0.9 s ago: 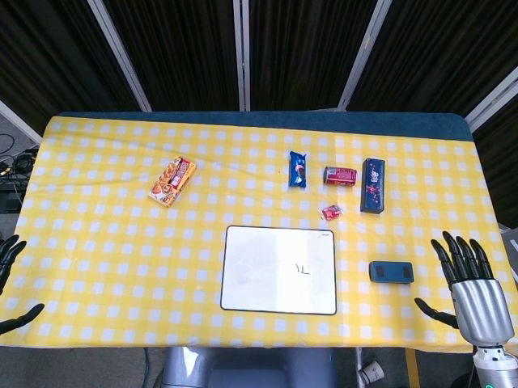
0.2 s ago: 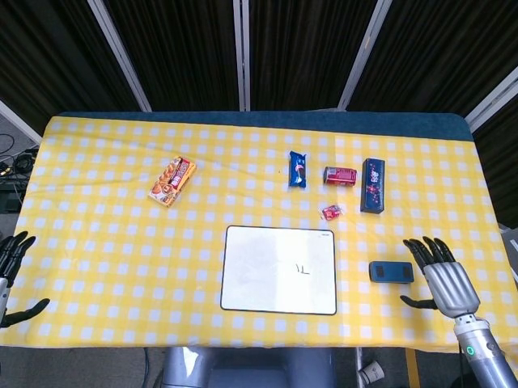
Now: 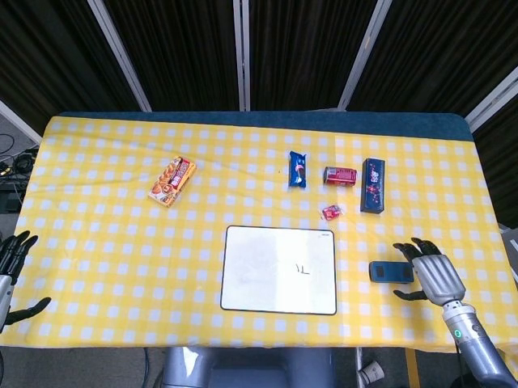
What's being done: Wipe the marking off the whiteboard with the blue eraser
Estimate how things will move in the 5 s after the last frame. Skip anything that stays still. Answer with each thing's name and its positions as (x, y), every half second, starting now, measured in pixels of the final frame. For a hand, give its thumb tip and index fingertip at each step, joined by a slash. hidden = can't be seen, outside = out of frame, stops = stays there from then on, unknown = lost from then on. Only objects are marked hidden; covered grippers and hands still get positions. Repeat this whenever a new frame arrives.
blue eraser: (391, 272) (391, 272) (391, 271) (363, 266) (329, 255) (318, 260) (310, 280) (315, 268) (318, 258) (303, 282) (334, 269)
right robot hand: (394, 291)/(393, 245) (389, 291)/(387, 251) (384, 283)/(383, 255) (358, 276)/(356, 250) (325, 266)/(317, 240) (314, 271)/(305, 246) (307, 292)/(292, 268) (311, 279)/(298, 255) (313, 269)/(304, 243) (298, 295)/(286, 269) (328, 280)/(322, 254)

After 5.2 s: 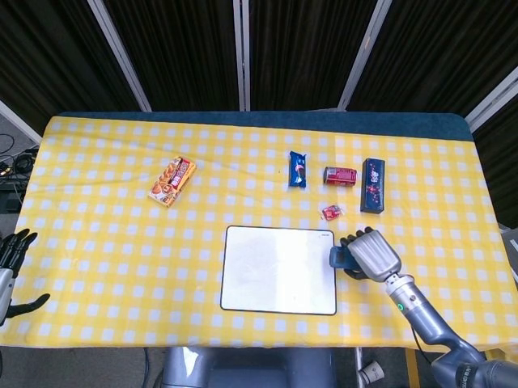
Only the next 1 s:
blue eraser: (352, 259) (367, 257) (359, 253)
right robot hand: (345, 270)/(342, 242) (361, 268)/(355, 241) (388, 282)/(395, 229)

